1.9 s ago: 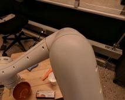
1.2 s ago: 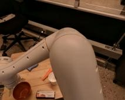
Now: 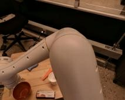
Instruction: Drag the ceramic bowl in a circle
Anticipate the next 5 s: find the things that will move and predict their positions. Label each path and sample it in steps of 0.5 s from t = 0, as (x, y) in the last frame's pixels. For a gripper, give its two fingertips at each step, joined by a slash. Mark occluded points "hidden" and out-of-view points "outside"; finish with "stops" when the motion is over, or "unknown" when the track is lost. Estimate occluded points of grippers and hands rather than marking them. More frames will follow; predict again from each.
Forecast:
reddish-brown ceramic bowl: (22, 91) (22, 91) (22, 91) (22, 91) (21, 92) (19, 93) (17, 94) (13, 94) (10, 89) (16, 85) (23, 82)
robot's right gripper: (7, 96)/(22, 80) (7, 96)/(22, 80) (11, 96)/(24, 79) (16, 96)/(28, 80) (21, 94)/(31, 80) (22, 88)/(28, 81) (21, 86)/(21, 85) (15, 86)/(15, 85) (11, 82)/(11, 81) (16, 75)/(16, 74) (26, 75)/(26, 74)

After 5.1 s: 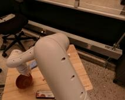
reddish-brown ceramic bowl: (24, 81) (24, 88) (18, 95) (10, 95) (12, 89) (19, 81) (29, 79) (28, 89) (16, 98) (7, 91) (11, 79)
robot's right gripper: (27, 75)/(28, 74) (30, 79)/(31, 78) (20, 87)/(21, 86) (9, 90)/(10, 89) (9, 80)/(9, 79) (19, 73)/(20, 73) (32, 72)/(32, 71) (32, 81)/(32, 80) (18, 90)/(18, 89) (7, 85)/(8, 84) (12, 74)/(12, 73)

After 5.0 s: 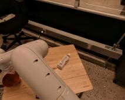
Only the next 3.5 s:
reddish-brown ceramic bowl: (11, 79) (22, 81) (29, 84) (17, 95) (7, 94) (10, 83) (23, 79) (31, 83)
robot's right gripper: (12, 74)/(12, 73) (28, 71)/(29, 70) (34, 77)/(34, 76) (23, 89)/(24, 88) (5, 88)/(5, 87) (9, 77)/(9, 76) (26, 72)/(26, 71) (35, 76)/(35, 76)

